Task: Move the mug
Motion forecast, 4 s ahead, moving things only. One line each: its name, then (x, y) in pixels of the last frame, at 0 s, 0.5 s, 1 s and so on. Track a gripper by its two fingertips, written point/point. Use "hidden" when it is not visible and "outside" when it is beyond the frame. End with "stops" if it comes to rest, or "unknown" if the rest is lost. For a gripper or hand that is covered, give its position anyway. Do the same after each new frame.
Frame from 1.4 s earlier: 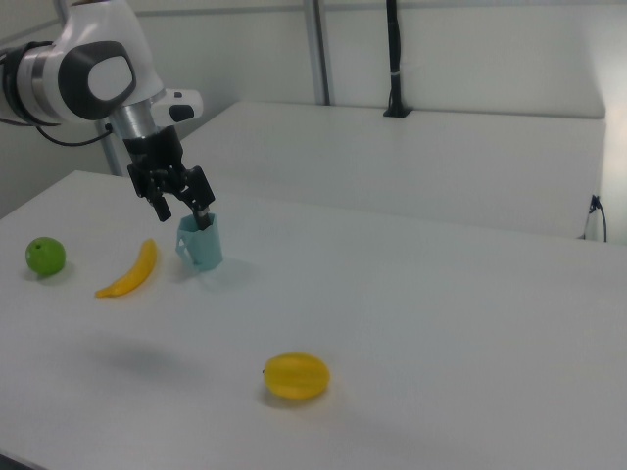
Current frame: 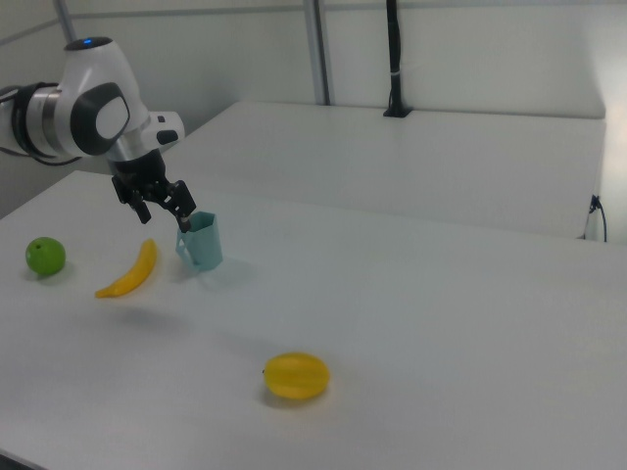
light blue mug: (200, 242) (200, 242) (200, 241) (201, 245) (206, 269) (211, 292) (209, 301) (205, 306) (202, 309)
gripper: (186, 230)/(150, 222) (186, 252)/(154, 244) (192, 262)/(178, 258) (192, 257)/(185, 255) (198, 261)/(191, 259) (195, 307)/(187, 306) (196, 319)/(178, 315) (185, 274)/(154, 269) (207, 214)/(169, 204)

